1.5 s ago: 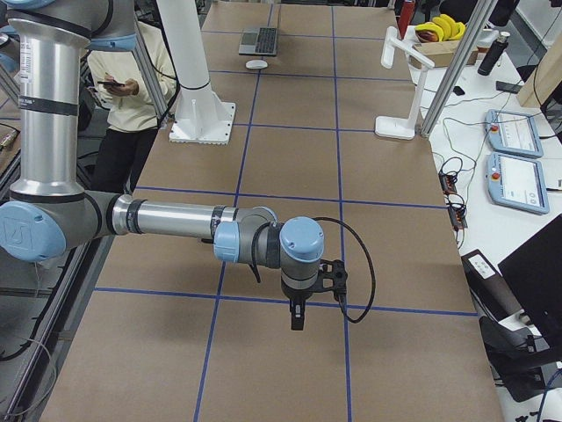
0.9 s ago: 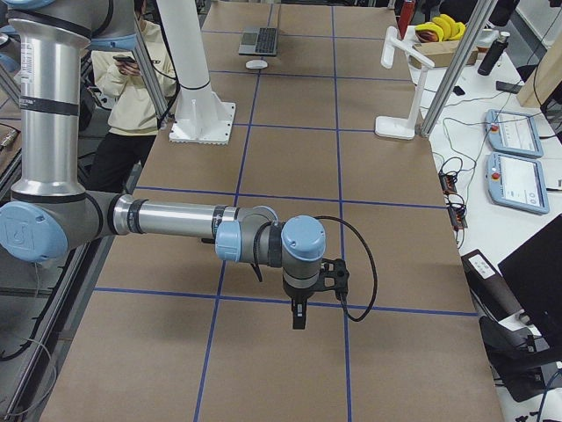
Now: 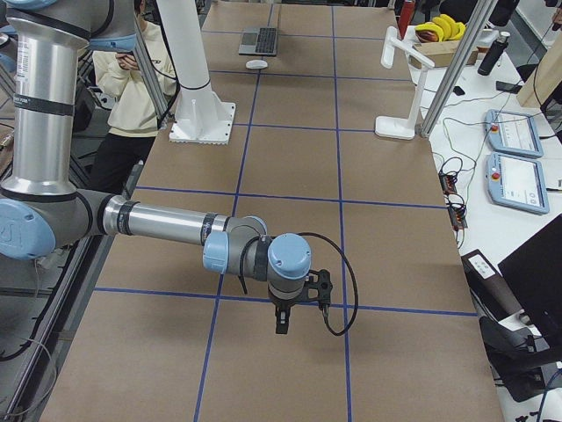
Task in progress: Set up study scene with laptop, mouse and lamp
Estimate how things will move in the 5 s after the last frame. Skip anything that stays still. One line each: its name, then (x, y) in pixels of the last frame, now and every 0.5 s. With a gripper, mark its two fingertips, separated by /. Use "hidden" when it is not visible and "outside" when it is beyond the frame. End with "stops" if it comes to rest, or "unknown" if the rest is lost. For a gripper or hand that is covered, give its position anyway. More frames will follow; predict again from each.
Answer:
grey laptop: (261, 40) (261, 40) (261, 40) (261, 40) (261, 40) (263, 39) (265, 38) (268, 37) (275, 38) (291, 49) (308, 63)
robot's left gripper: outside outside outside outside outside (279, 4)/(294, 5) (280, 8)/(291, 9) (285, 10)/(287, 10) (295, 8)/(296, 8) (314, 3)/(315, 3) (329, 14)/(330, 14)
robot's right gripper: (284, 293)/(283, 326) (279, 294)/(277, 327) (271, 294)/(270, 327) stops

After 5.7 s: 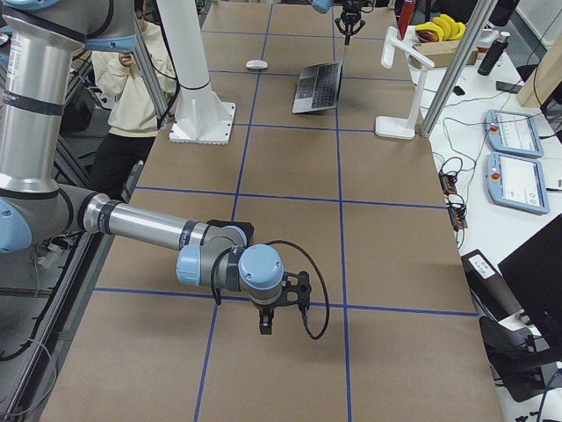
grey laptop: (320, 85) (330, 98) (341, 110) (344, 118) (342, 122) stops
robot's left gripper: (343, 43)/(344, 43) (356, 59)/(358, 59) (363, 69)/(364, 69) (359, 81)/(361, 81) (348, 80)/(357, 77) (346, 52)/(365, 47) (352, 21)/(369, 15) (344, 15)/(353, 14) (331, 8)/(332, 10) (318, 6)/(317, 8) (318, 1)/(316, 3)
robot's right gripper: (269, 292)/(268, 325) (269, 292)/(268, 325) (269, 292)/(268, 325) (269, 294)/(267, 327) (268, 295)/(266, 328) (267, 295)/(265, 328) (261, 300)/(256, 333) (265, 291)/(258, 323) (257, 267)/(251, 295) (250, 240)/(243, 266) (239, 231)/(233, 256)

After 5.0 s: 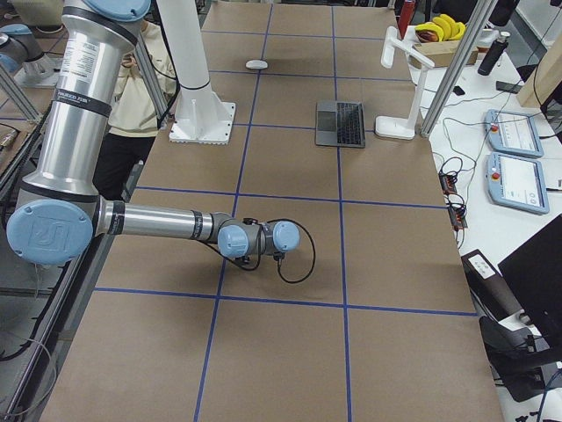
black mouse pad: (227, 234) (227, 234) (228, 230) (234, 226) (255, 215) (290, 188) (324, 161) (341, 143) (340, 132) (337, 137) (334, 149)
robot's right gripper: (238, 231)/(233, 255) (227, 225)/(224, 248) (224, 227)/(221, 243) (225, 231)/(224, 232) (250, 217)/(250, 218) (291, 191)/(291, 192) (325, 155)/(325, 155) (333, 136)/(333, 137) (329, 127)/(329, 128) (331, 118)/(330, 118) (333, 117)/(332, 125)

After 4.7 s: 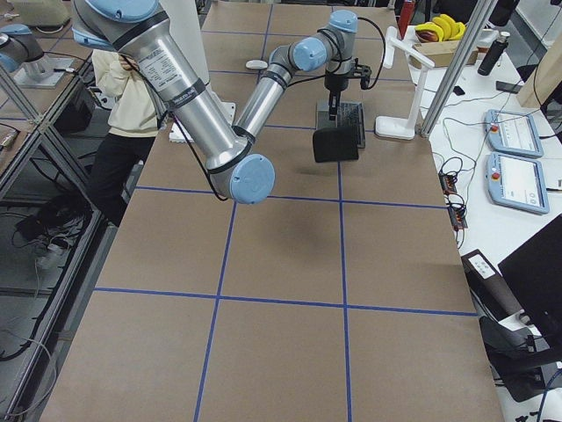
white computer mouse: (256, 64) (256, 64) (256, 64) (256, 64) (256, 64) (256, 64) (256, 64) (256, 64) (258, 65) (274, 76) (289, 87)
black mouse pad: (335, 144) (332, 154) (328, 164) (325, 173) stops
robot's left gripper: outside outside outside (299, 9)/(303, 12) (285, 28)/(289, 33) (269, 50)/(271, 58) (258, 60)/(258, 68) (256, 63)/(255, 70) (255, 62)/(254, 68) (269, 70)/(269, 74) (290, 87)/(291, 92)
robot's right gripper: (332, 118)/(332, 120) (333, 116)/(331, 129) (323, 143)/(322, 158) (314, 189)/(319, 204) (316, 210)/(326, 227) (316, 213)/(325, 232) (316, 213)/(325, 232) (316, 213)/(325, 232) (316, 213)/(325, 232) (315, 211)/(324, 230) (312, 208)/(319, 228)

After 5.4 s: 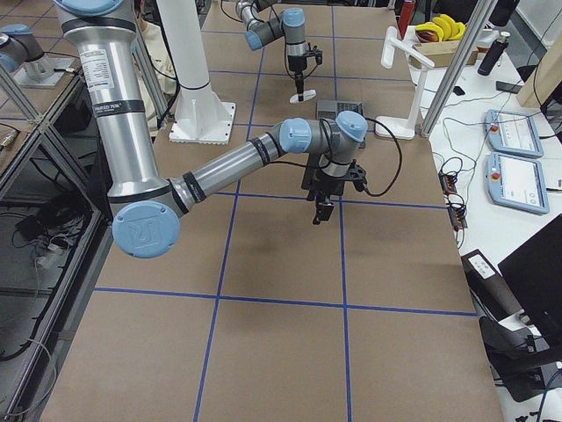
white computer mouse: (303, 96) hidden hidden hidden hidden hidden (321, 164) stops
robot's left gripper: (303, 97)/(303, 103) (310, 115)/(311, 121) (312, 138)/(313, 144) (320, 144)/(320, 151) (319, 147)/(320, 154) (319, 145)/(319, 154) (326, 132)/(325, 142) (330, 87)/(331, 95) (332, 48)/(333, 57) (336, 12)/(336, 22) outside/(334, 1)
robot's right gripper: (309, 201)/(315, 222) (307, 196)/(313, 218) (302, 198)/(307, 220) (305, 198)/(308, 219) (306, 199)/(308, 221) (310, 194)/(314, 216) (313, 192)/(316, 213) (314, 194)/(316, 215) (319, 202)/(320, 224) (321, 218)/(322, 242) (317, 257)/(319, 286)

